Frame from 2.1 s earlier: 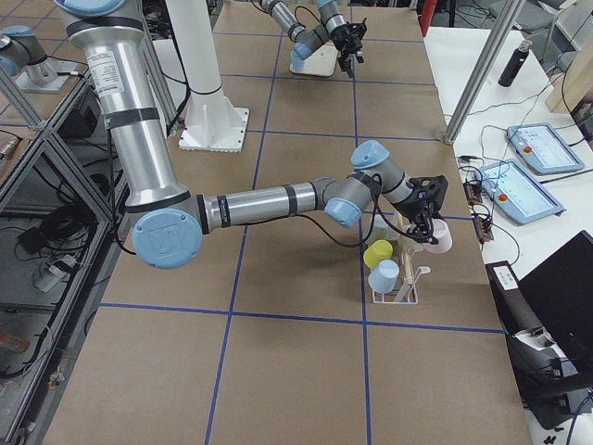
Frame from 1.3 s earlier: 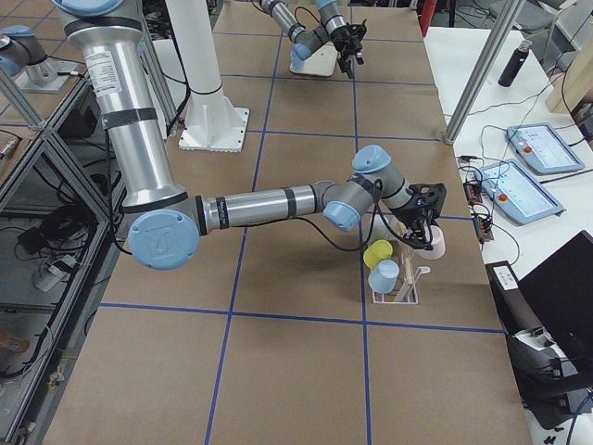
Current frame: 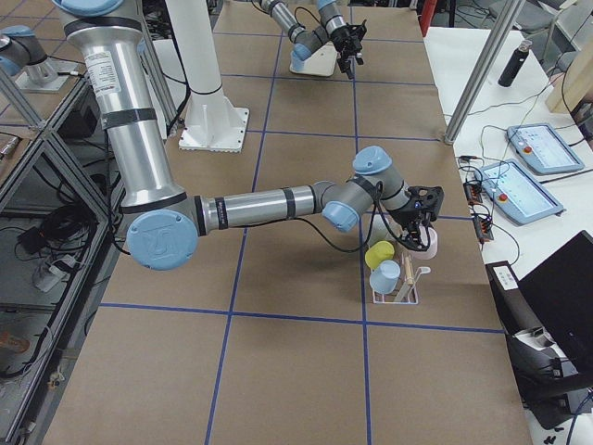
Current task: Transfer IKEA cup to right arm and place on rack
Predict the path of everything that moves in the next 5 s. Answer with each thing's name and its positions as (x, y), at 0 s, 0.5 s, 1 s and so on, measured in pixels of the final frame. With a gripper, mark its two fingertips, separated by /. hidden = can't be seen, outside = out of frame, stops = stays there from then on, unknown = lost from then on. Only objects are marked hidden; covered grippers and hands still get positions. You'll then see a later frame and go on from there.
pale pink cup: (424, 243) (423, 245) (421, 248) (419, 252) (418, 255) stops
robot's left gripper: (352, 78)/(361, 65) (352, 78)/(361, 65) (352, 78)/(361, 65) (352, 78)/(361, 65) (354, 77)/(362, 64) (365, 69)/(371, 62) (367, 53)/(368, 55) (346, 38)/(345, 45) (326, 39)/(324, 47) (314, 46)/(311, 53) (306, 44)/(302, 51)
robot's right gripper: (430, 231)/(424, 249) (429, 232)/(424, 251) (428, 236)/(422, 255) (428, 238)/(422, 257) (430, 231)/(422, 257) (431, 216)/(424, 242) (420, 189)/(415, 215) (413, 180)/(408, 206) (409, 177)/(405, 203) (404, 175)/(400, 201) (402, 175)/(398, 201)

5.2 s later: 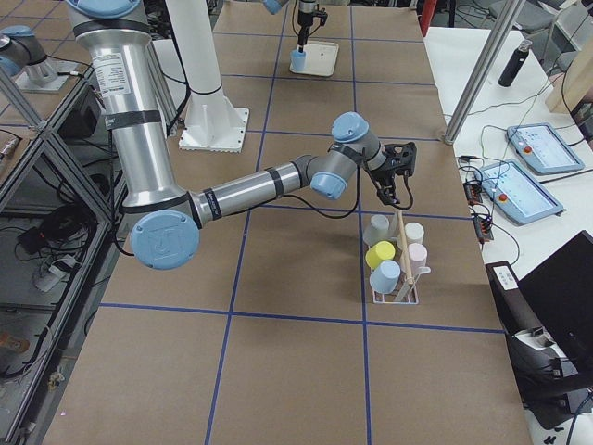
light blue cup: (297, 60) (297, 60) (300, 59) (309, 57) (322, 58) (338, 62) (344, 62) (338, 56) (332, 51) (329, 49) (328, 48)
robot's left gripper: (304, 45)/(301, 52) (302, 49)/(298, 55) (300, 54)/(299, 55) (306, 49)/(306, 49) (325, 55)/(325, 55) (339, 61)/(339, 61) (341, 68)/(341, 68) (334, 63)/(335, 63) (328, 60)/(328, 60) stops
robot's right gripper: (401, 176)/(398, 202) (400, 178)/(396, 204) (400, 178)/(396, 204) (398, 168)/(393, 194) (392, 141)/(384, 166) (374, 103)/(363, 128) (361, 74)/(348, 97) (354, 61)/(339, 82) (349, 57)/(333, 77) (347, 53)/(330, 73) (345, 52)/(328, 71)

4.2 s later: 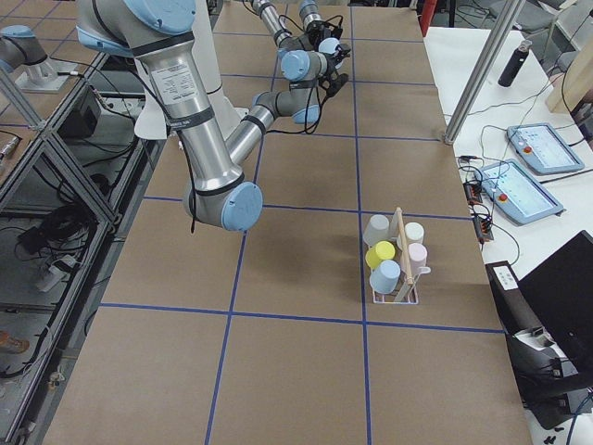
light blue cup: (330, 49) (329, 48) (328, 48) (327, 47) (332, 53) (345, 70) (358, 87) (378, 113) (416, 158) (441, 199) (452, 231)
robot's left gripper: (327, 59)/(327, 59) (325, 59)/(325, 58) (325, 58)/(325, 57) (325, 59)/(325, 58) (325, 59)/(325, 58) (325, 63)/(330, 52) (327, 65)/(335, 43) (331, 66)/(339, 45) (333, 70)/(341, 50) (334, 74)/(342, 54) (334, 76)/(342, 57)
robot's right gripper: (347, 55)/(331, 75) (346, 53)/(330, 72) (344, 50)/(328, 70) (343, 50)/(327, 69) (341, 52)/(330, 66) (343, 52)/(331, 66) (352, 66)/(341, 81) (386, 106)/(378, 123) (429, 152)/(423, 170) (459, 188)/(454, 207) (465, 224)/(463, 244)

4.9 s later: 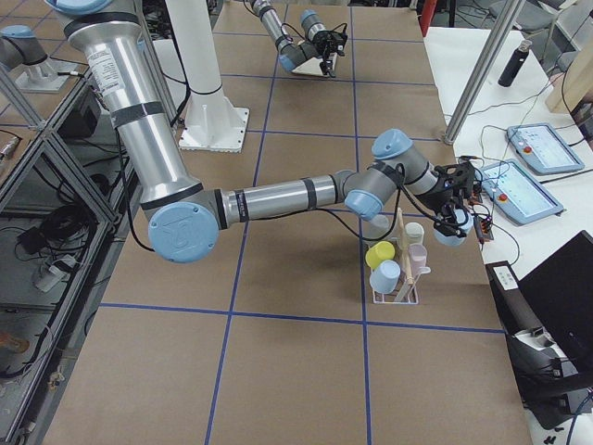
light blue cup: (453, 228) (446, 240) (440, 251) (433, 262) (433, 266) (433, 269) (434, 271) (432, 272) (429, 274) (427, 277) (426, 278)
robot's left gripper: (334, 76)/(342, 56) (334, 77)/(342, 57) (334, 77)/(342, 58) (334, 77)/(342, 58) (334, 77)/(342, 58) (334, 77)/(342, 58) (334, 77)/(342, 58) (334, 77)/(342, 58) (334, 77)/(342, 58) (335, 76)/(343, 56) (347, 79)/(350, 64)
robot's right gripper: (466, 216)/(463, 236) (460, 242)/(458, 262) (453, 249)/(451, 269) (445, 252)/(443, 272) (443, 255)/(441, 274) (444, 257)/(442, 276) (447, 260)/(444, 279) (444, 261)/(441, 280) (440, 260)/(438, 279) (437, 253)/(435, 280) (438, 247)/(440, 276)

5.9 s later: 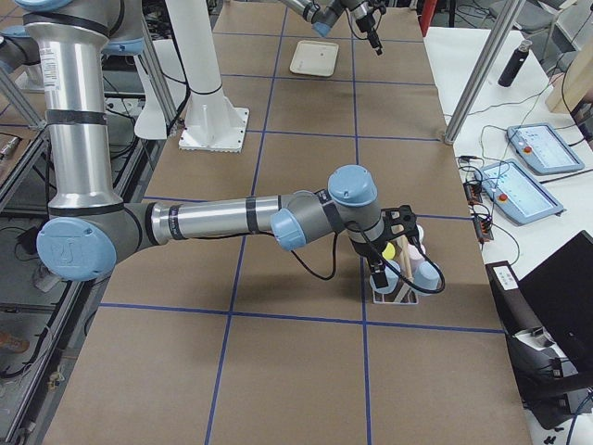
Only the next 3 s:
robot's left gripper: (380, 48)/(380, 54) (380, 18)/(375, 29) outside/(364, 6) outside/(354, 1) outside/(353, 1) outside outside
robot's right gripper: (374, 252)/(382, 283) (351, 254)/(359, 283) (354, 260)/(360, 290) (353, 271)/(356, 302) stops

